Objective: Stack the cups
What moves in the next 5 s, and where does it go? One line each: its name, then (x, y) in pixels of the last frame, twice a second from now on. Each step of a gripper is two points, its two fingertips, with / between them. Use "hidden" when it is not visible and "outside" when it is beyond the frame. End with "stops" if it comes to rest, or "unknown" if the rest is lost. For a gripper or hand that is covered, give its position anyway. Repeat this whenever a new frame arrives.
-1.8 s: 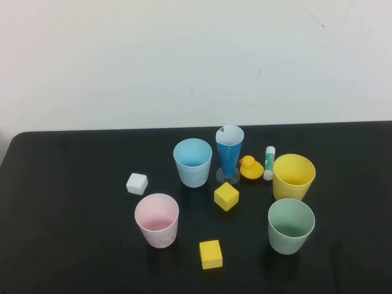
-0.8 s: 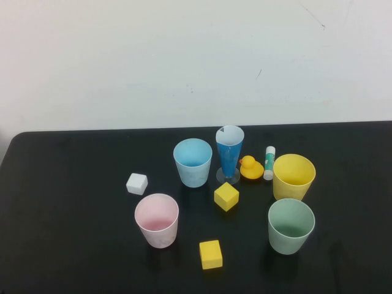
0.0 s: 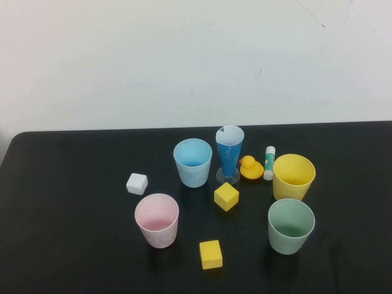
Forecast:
pink cup: (157, 221) (157, 221) (157, 221) (157, 221) (157, 221) (160, 215) (171, 189) (181, 144) (188, 147) (191, 156) (191, 156)
robot's left gripper: outside outside outside (74, 198)/(74, 198) (124, 199)/(142, 203) (139, 207)/(156, 211) (162, 189)/(163, 189) (174, 113)/(175, 113) (172, 130)/(181, 133) (153, 43)/(153, 43) outside
robot's right gripper: outside outside outside outside outside outside outside outside outside outside (380, 200)/(381, 200)

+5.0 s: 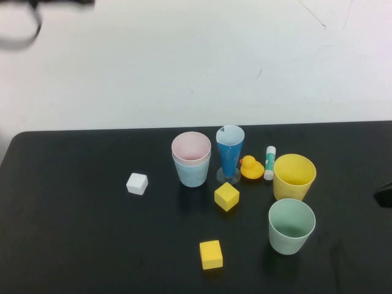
green cup: (291, 226) (291, 226) (290, 227) (288, 216) (286, 166) (301, 163) (297, 171) (298, 171) (295, 172) (295, 175) (269, 135)
yellow cup: (293, 179) (293, 179) (293, 179) (293, 179) (294, 179) (296, 180) (296, 178) (296, 178) (293, 179) (295, 182) (266, 142)
robot's left gripper: outside (24, 130)/(24, 130) outside outside outside outside outside outside outside outside outside
robot's right gripper: (380, 200)/(381, 200) (324, 225)/(325, 222) (295, 218)/(305, 201) (294, 217)/(295, 215) (301, 126)/(302, 125) (308, 152)/(310, 150) (299, 164)/(306, 155) (300, 168)/(305, 161) (291, 146)/(301, 134) (293, 169)/(300, 160) (303, 124)/(304, 122)

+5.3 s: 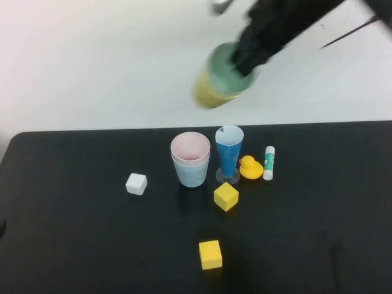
green cup: (230, 72) (195, 128) (195, 135) (192, 143) (194, 145) (190, 145) stops
yellow cup: (222, 79) (192, 133) (194, 141) (192, 149) (194, 151) (190, 151) stops
robot's right gripper: (233, 63)/(235, 62) (201, 114)/(202, 112) (202, 121)/(204, 118) (205, 111)/(209, 102) outside (360, 92)/(360, 92) outside outside stops

